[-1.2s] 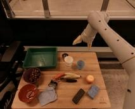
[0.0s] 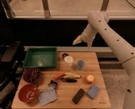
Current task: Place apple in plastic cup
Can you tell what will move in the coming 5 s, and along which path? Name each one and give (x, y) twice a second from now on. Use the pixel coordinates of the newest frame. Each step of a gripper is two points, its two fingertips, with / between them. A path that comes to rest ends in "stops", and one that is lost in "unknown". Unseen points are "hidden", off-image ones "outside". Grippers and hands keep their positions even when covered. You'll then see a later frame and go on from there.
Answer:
robot's right gripper: (88, 50)/(74, 45) (88, 50)/(74, 45) (88, 50)/(74, 45) (93, 53)/(79, 47) (98, 58)/(85, 51) (103, 67)/(89, 58) (103, 68)/(89, 59) (102, 72)/(89, 63) (99, 79)/(86, 70) (97, 84)/(85, 74) (96, 85)/(85, 76)

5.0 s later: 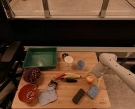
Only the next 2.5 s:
orange-yellow apple: (90, 79) (91, 80) (96, 72) (98, 64) (93, 59) (84, 58)
robot's right gripper: (96, 85)/(85, 76) (92, 82)/(89, 78) (95, 76)/(94, 75) (98, 65)/(98, 64) (96, 62)/(90, 57) (88, 63)/(76, 54)

